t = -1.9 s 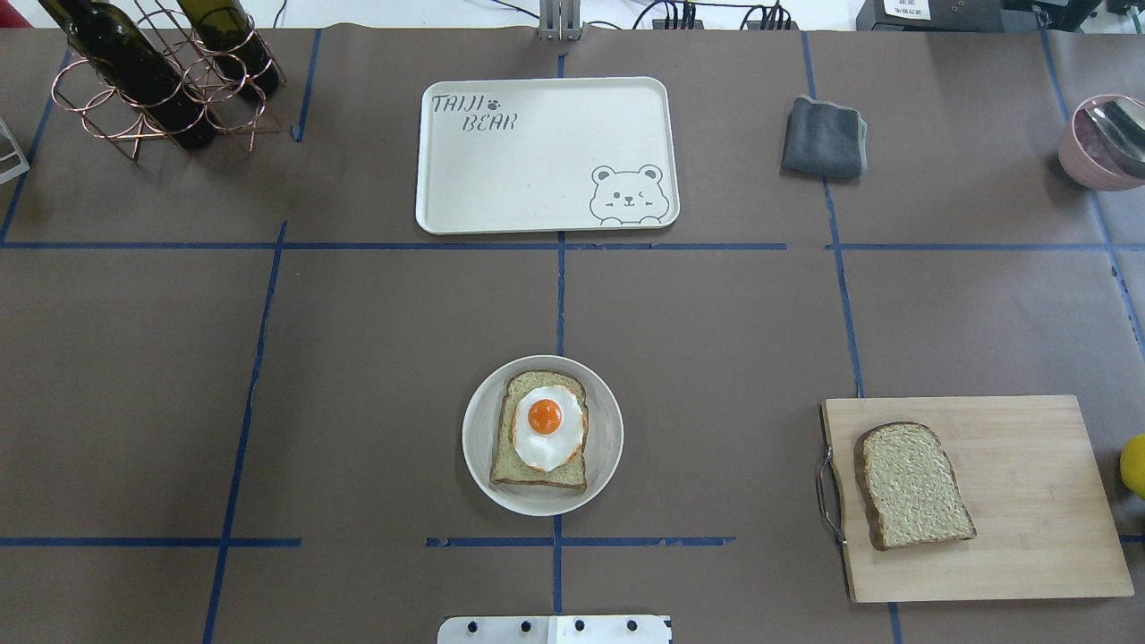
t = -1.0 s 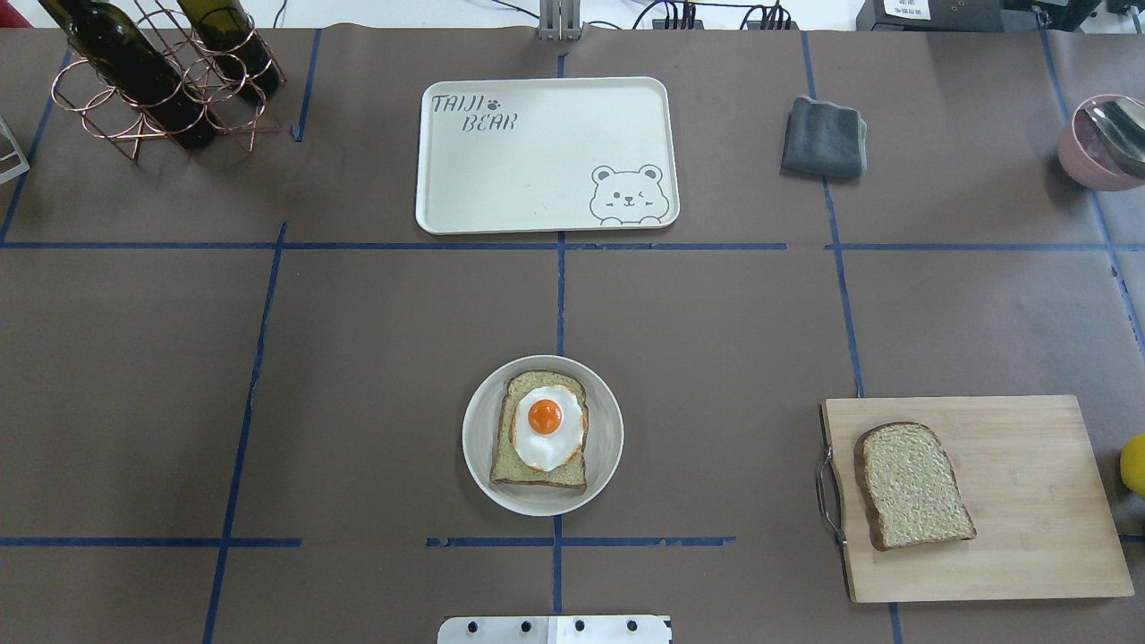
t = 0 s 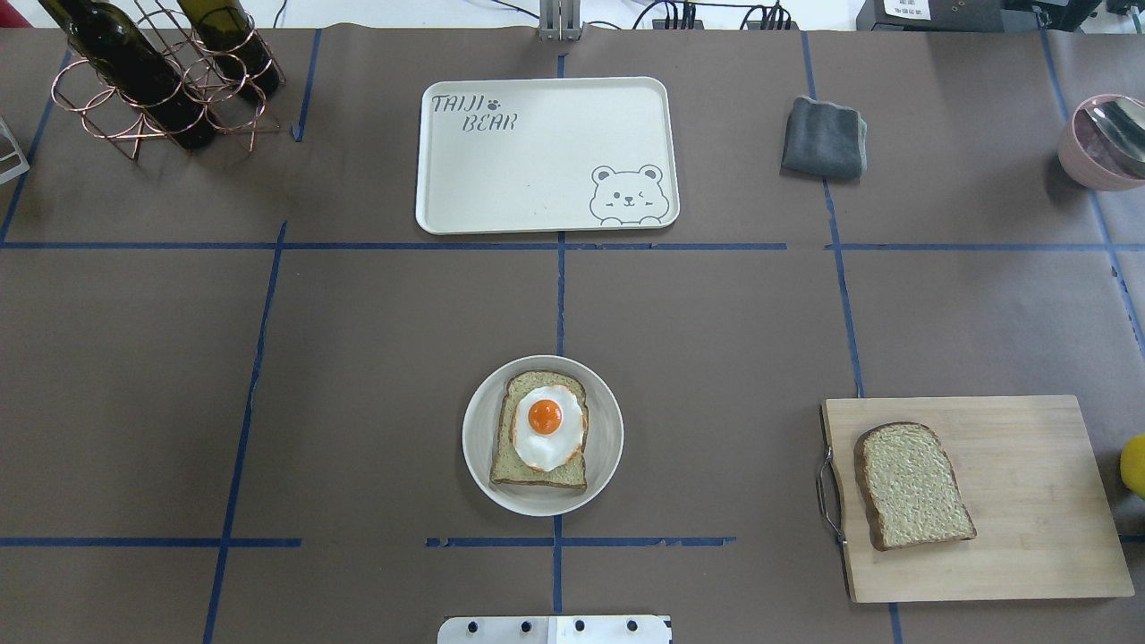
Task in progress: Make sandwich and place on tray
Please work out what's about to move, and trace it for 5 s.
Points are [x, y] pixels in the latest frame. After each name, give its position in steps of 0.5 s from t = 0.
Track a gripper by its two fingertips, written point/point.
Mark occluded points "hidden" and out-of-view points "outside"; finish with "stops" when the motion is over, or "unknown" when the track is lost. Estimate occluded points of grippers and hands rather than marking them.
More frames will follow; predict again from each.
plain bread slice: [912, 485] [912, 485] [912, 485] [912, 485] [912, 485] [912, 485] [914, 487] [903, 492] [897, 500] [895, 500] [868, 476]
robot's right gripper: outside [1033, 335]/[1087, 325] [952, 432]/[1007, 421] [921, 461]/[971, 451] [917, 471]/[960, 461] [924, 483]/[961, 474] [934, 481]/[944, 478] [929, 482]/[934, 481] [925, 490]/[927, 490] [931, 486]/[933, 485] [906, 462]/[908, 461]

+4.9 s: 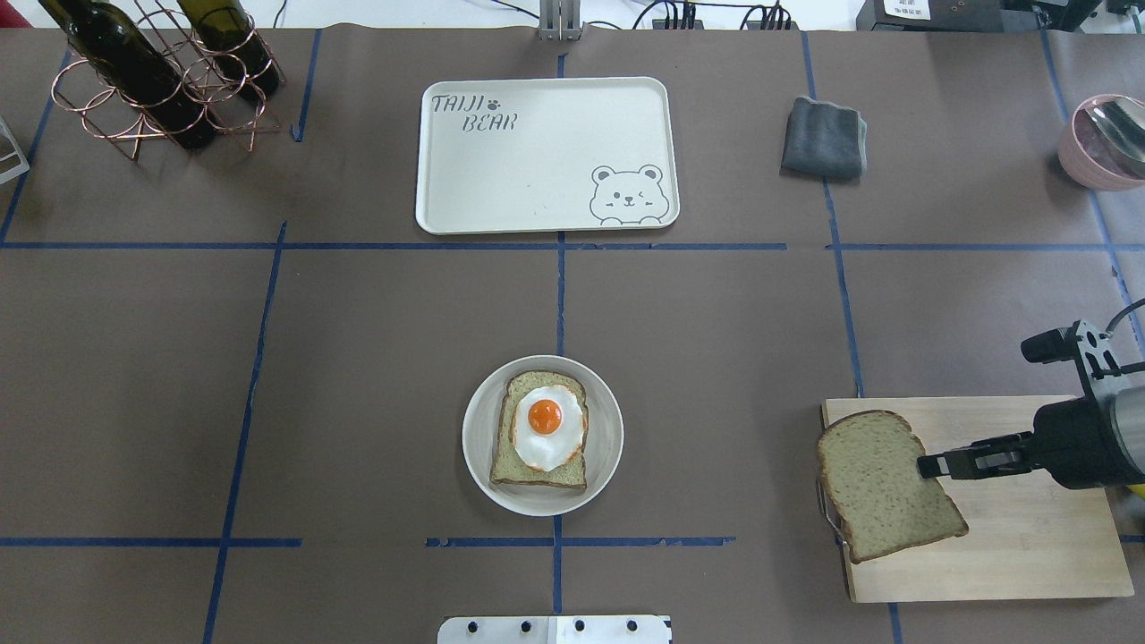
plain bread slice: [887, 487] [778, 429] [640, 413] [553, 427] [536, 428] stops
robot's left gripper: outside outside outside outside outside outside outside outside outside outside [72, 230]/[137, 242]
robot's right gripper: [919, 468]/[921, 468] [820, 416]/[822, 417] [672, 400]/[675, 400] [575, 422]/[578, 422] [568, 419]/[571, 419] [573, 422]/[576, 422] [567, 424]/[590, 426] [555, 415]/[621, 421] [618, 366]/[685, 362] [760, 295]/[822, 277] [969, 275]/[1024, 246]

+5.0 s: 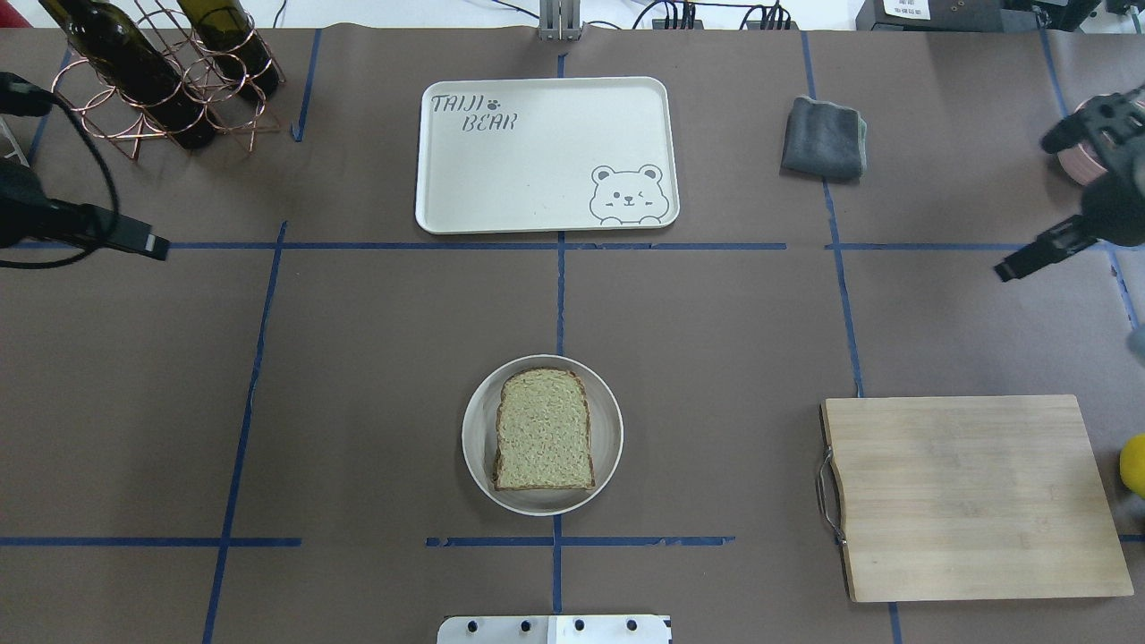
plain bread slice: [544, 429] [544, 429] [544, 429] [544, 429] [544, 429] [544, 429] [544, 429] [545, 431] [550, 437] [552, 419] [535, 355]
round white plate: [542, 435] [542, 435] [542, 435] [542, 435] [542, 435] [542, 435] [542, 435] [543, 435] [550, 438] [550, 421] [535, 356]
bread slice with fried egg: [540, 431] [540, 431] [540, 431] [540, 431] [540, 431] [540, 431] [540, 431] [541, 432] [547, 437] [548, 419] [531, 355]
robot's left gripper: [89, 238]/[155, 248] [283, 318]/[351, 309] [401, 399]/[468, 380] [425, 418]/[481, 400] [437, 430]/[482, 417] [450, 440]/[484, 431] [459, 445]/[482, 438] [466, 453]/[484, 448] [477, 452]/[479, 451] [480, 443]/[482, 442] [459, 375]/[462, 374]
robot's right gripper: [991, 277]/[1046, 248] outside outside stops

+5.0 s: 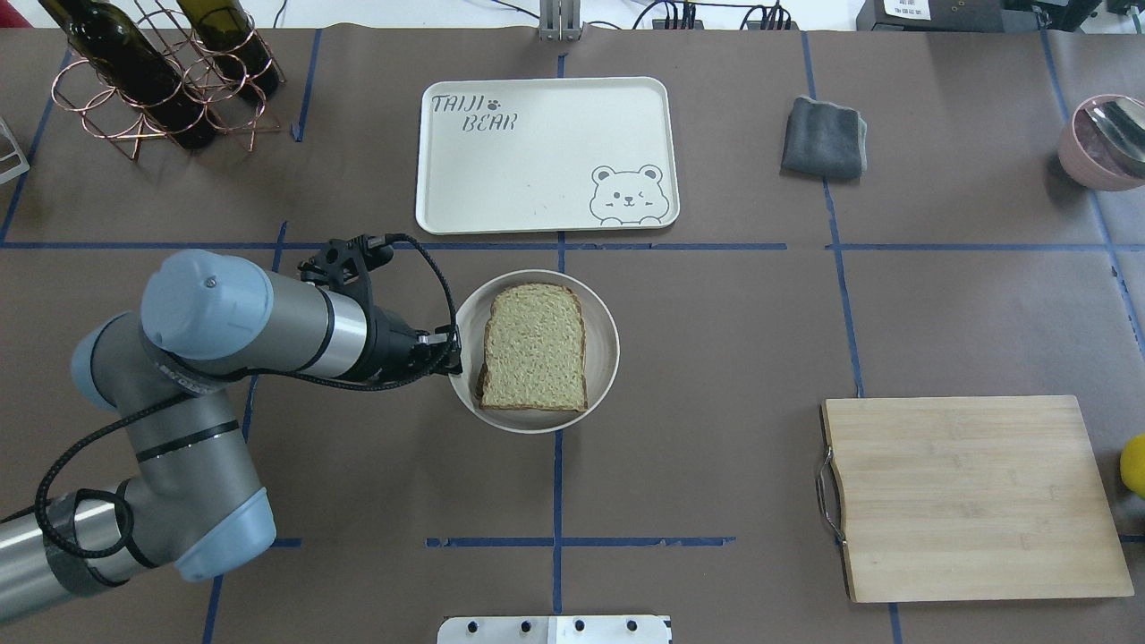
plain bread slice: [533, 349] [537, 261] [549, 187] [560, 137] [554, 138] stops
round white plate: [533, 351] [536, 264] [547, 191] [555, 140] [548, 143] stops
bread slice with fried egg: [530, 349] [534, 262] [545, 189] [555, 139] [549, 141] stops
robot's left gripper: [457, 367]/[459, 366] [454, 277]/[457, 276] [472, 194]/[474, 193] [486, 153]/[489, 152] [479, 156]/[481, 156] [470, 161]/[490, 153] [454, 147]/[508, 129] [393, 153]/[453, 144] [260, 170]/[320, 175] [73, 179]/[133, 200] outside

